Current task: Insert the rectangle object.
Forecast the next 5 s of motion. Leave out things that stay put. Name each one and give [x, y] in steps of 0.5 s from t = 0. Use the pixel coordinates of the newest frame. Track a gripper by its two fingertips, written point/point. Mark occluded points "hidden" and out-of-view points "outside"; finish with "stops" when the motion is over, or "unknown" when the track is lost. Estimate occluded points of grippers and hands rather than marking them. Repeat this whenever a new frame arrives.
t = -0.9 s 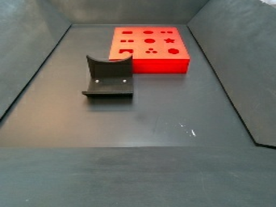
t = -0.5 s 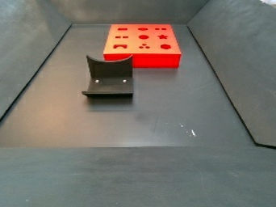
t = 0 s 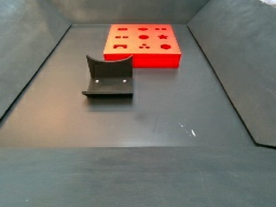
purple rectangular peg: hidden hidden hidden [127, 0] [123, 0] [124, 2] [119, 6] [117, 9] [121, 12] [122, 14] [123, 15]
robot gripper: outside outside outside outside outside outside [116, 2]/[117, 0] [116, 3]/[117, 2] [120, 7]/[120, 5] [122, 10]/[122, 8] [122, 10]/[123, 9]

